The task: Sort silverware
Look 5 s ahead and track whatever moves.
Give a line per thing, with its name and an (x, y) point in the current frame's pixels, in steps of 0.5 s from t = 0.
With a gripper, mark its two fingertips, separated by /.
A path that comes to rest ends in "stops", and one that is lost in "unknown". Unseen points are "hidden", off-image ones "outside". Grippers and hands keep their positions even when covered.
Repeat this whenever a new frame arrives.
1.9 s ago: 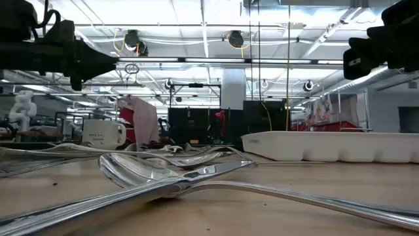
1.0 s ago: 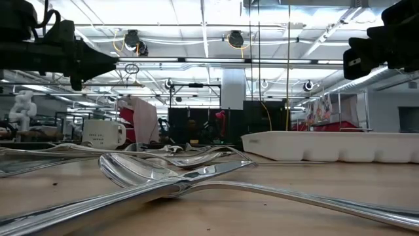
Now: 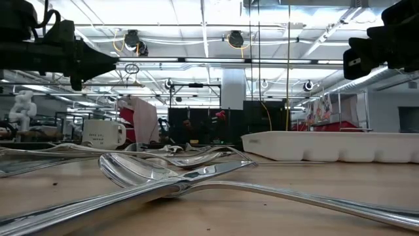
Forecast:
silver fork: (204, 148) (204, 148) (204, 148) (204, 148) (204, 148) (204, 148) (204, 148) (204, 148) (204, 148) (204, 148) (205, 133)
robot's left gripper: (116, 67)/(117, 62) (116, 67)/(117, 62) (116, 67)/(117, 62) (114, 48)/(114, 42) outside outside outside (117, 19)/(120, 11) (116, 23)/(119, 15) stops
robot's right gripper: (367, 33)/(351, 41) (369, 11)/(353, 21) outside outside outside outside (223, 35)/(224, 46) (198, 88)/(212, 94) (194, 131)/(210, 135) (205, 162)/(218, 162) (210, 146)/(210, 146)

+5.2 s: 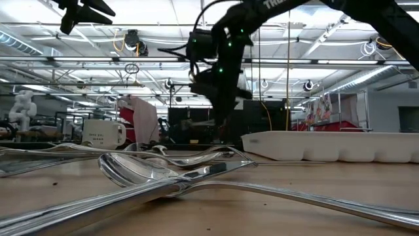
silver fork: (205, 123) (286, 103) (364, 109) (382, 114) (378, 123) hidden hidden hidden hidden hidden hidden
robot's left gripper: (115, 25)/(118, 18) (113, 27)/(116, 20) (111, 31)/(114, 24) (111, 31)/(114, 24) (109, 35)/(112, 29) stops
robot's right gripper: (218, 124)/(218, 124) (293, 100)/(293, 100) (416, 111)/(416, 111) (401, 116)/(401, 116) (393, 124)/(393, 124) (395, 119)/(395, 119) (411, 131)/(411, 131) (413, 141)/(413, 141) (411, 143)/(416, 134) (417, 137)/outside (352, 129)/(358, 120)

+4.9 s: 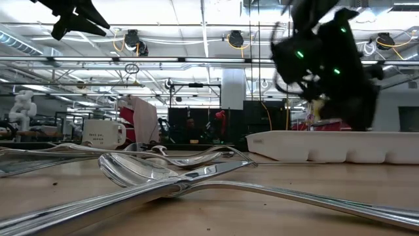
robot's left gripper: (108, 36)/(112, 30) (108, 37)/(111, 31) (107, 37)/(111, 31) (104, 42)/(108, 36) (104, 42)/(108, 36) (103, 42)/(108, 37) (103, 42)/(108, 37) (103, 42)/(107, 37) (103, 43)/(107, 37) (103, 42)/(108, 37) (105, 40)/(109, 34)
robot's right gripper: (363, 135)/(368, 126) (354, 117)/(356, 114) (345, 126)/(345, 126) (366, 133)/(366, 133) (369, 128)/(369, 128) (367, 136)/(367, 136) (377, 152)/(377, 152) (359, 145)/(359, 145) (350, 147)/(350, 147) (363, 154)/(363, 154) (356, 144)/(356, 144)

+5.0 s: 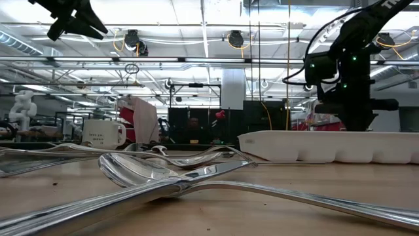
robot's right gripper: (356, 144)/(356, 144) (363, 145)/(363, 145) (366, 148)/(366, 148) (372, 151)/(372, 151) (367, 146)/(367, 146) (371, 149)/(371, 149) (356, 146)/(356, 146) (343, 146)/(343, 146) (346, 153)/(346, 153) (346, 146)/(346, 146) (351, 150)/(351, 150)

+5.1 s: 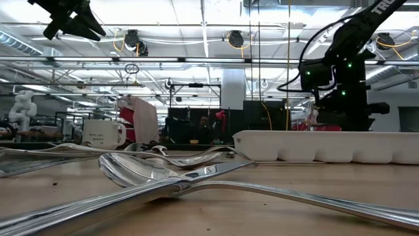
silver utensil: (151, 147) (151, 147) (151, 147) (151, 147) (151, 147) (151, 147) (151, 147) (155, 141) (169, 106) (199, 34) hidden
robot's left gripper: (102, 41)/(107, 37) (103, 43)/(108, 38) (117, 48)/(122, 43) (149, 92)/(155, 88) (152, 121)/(159, 119) (150, 134)/(162, 133) (151, 148)/(164, 147) (159, 152)/(160, 151) (174, 119)/(174, 119) (212, 19)/(212, 18) outside
robot's right gripper: (356, 150)/(356, 150) (362, 148)/(362, 148) (313, 103)/(313, 103) (305, 66)/(306, 67) (315, 71)/(320, 72) (313, 70)/(319, 72) (310, 69)/(315, 70) (311, 69)/(315, 70) (302, 65)/(307, 66) (276, 42)/(280, 47) (261, 1)/(260, 9)

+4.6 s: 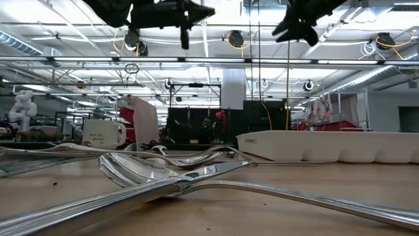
robot's left gripper: (214, 9)/(214, 9) outside outside outside outside outside outside stops
robot's right gripper: (271, 34)/(274, 40) outside outside outside outside outside outside outside outside outside outside

